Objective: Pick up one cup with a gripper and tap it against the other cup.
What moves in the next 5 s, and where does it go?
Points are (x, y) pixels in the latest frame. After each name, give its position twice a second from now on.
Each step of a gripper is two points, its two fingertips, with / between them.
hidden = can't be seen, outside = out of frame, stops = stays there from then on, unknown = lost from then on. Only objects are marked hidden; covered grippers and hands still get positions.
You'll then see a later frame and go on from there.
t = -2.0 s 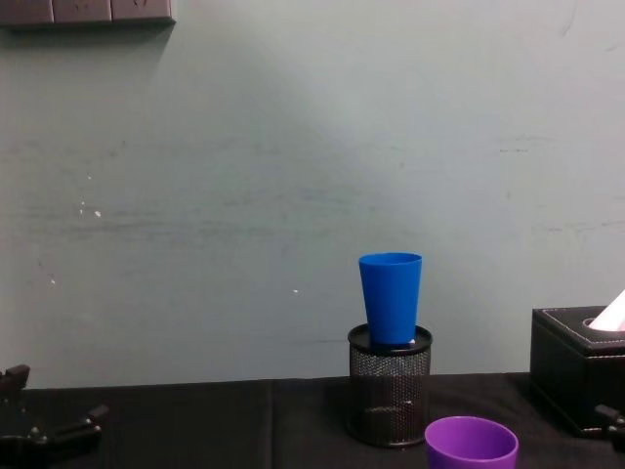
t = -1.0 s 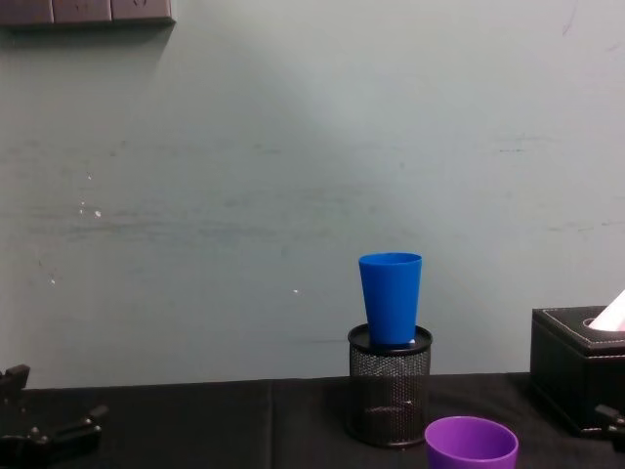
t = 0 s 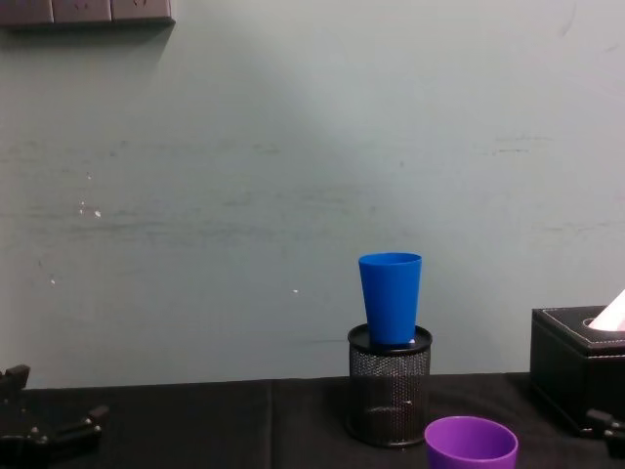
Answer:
purple plastic cup: (471, 467) (471, 467) (471, 467) (471, 467) (471, 467) (469, 467) (466, 467) (461, 453) (448, 381) (446, 377) (445, 377)
robot's right gripper: (595, 420)/outside (586, 452)/outside outside/(585, 434) outside/(537, 449) outside/(502, 436) outside/(490, 438) outside/(473, 453) outside/(470, 439) (423, 380)/(455, 353) (420, 374)/(452, 349) (421, 375)/(453, 350)

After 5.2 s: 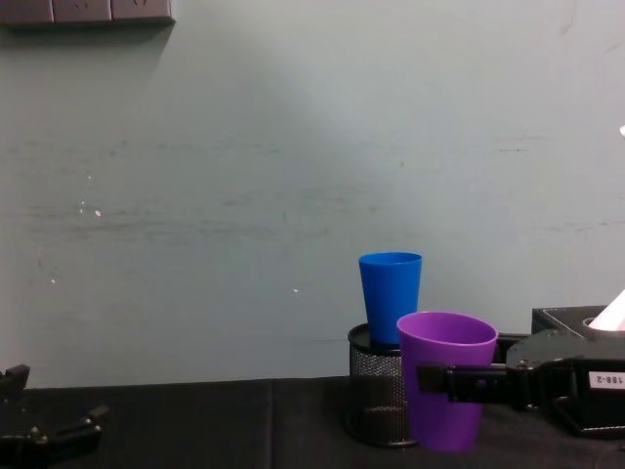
purple plastic cup: (445, 377) (445, 377) (445, 377) (445, 377) (445, 377) (445, 377) (445, 377) (441, 374) (435, 370) (426, 359) (416, 332)
robot's right gripper: (421, 376)/(453, 350) (421, 376)/(453, 350) (421, 376)/(453, 350) (421, 376)/(453, 350) (421, 376)/(453, 350) (421, 376)/(453, 350) (421, 376)/(453, 350) (421, 376)/(453, 350) (419, 376)/(451, 351) (404, 360)/(435, 336) (395, 327)/(427, 310)

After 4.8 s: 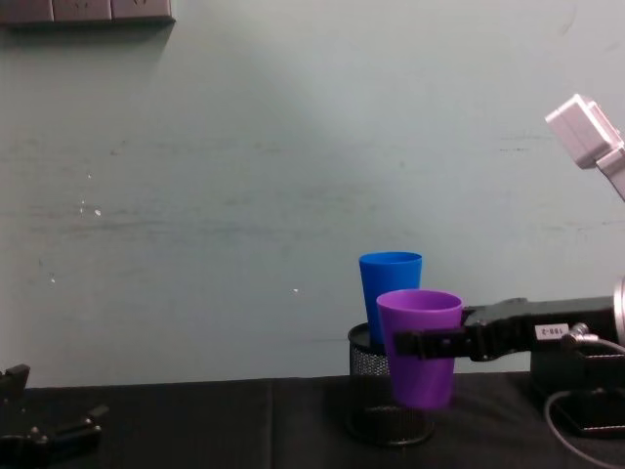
purple plastic cup: (420, 346) (411, 315) (401, 303) (397, 296) (394, 298) stops
robot's right gripper: (398, 342)/(429, 323) (390, 305)/(422, 290) (376, 300)/(410, 286) (371, 290)/(411, 275) (368, 295)/(408, 281) stops

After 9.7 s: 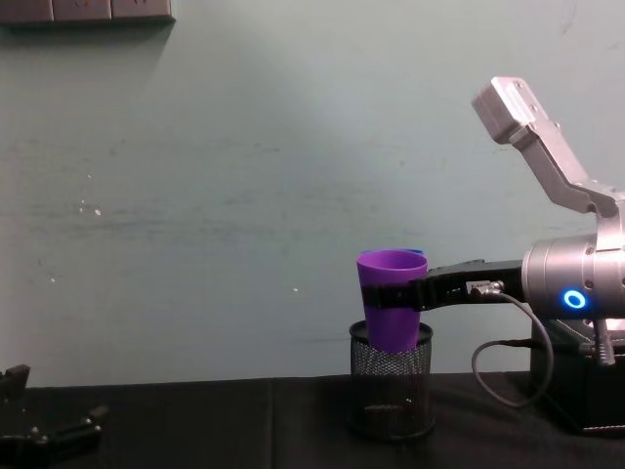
purple plastic cup: (392, 299) (401, 313) (411, 328) (423, 354) (436, 398) (443, 423) (452, 443) (452, 458) (452, 461) (453, 464) (453, 466)
robot's right gripper: (368, 295)/(407, 281) (369, 290)/(408, 274) (383, 313)/(420, 295) (398, 353)/(437, 331) (408, 399)/(449, 372) (419, 426)/(463, 399) (424, 444)/(469, 419) (425, 465)/(469, 438) outside/(466, 443) outside/(478, 433) (431, 395)/(496, 358)

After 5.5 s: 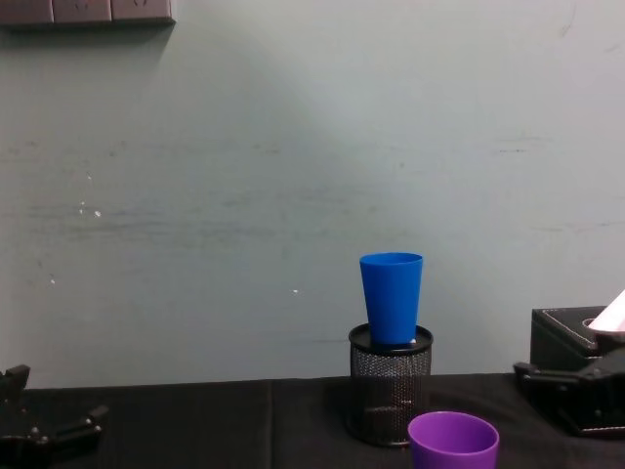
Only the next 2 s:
robot's right gripper: (517, 374)/(594, 341) (557, 400)/outside (544, 409)/(621, 375) stops

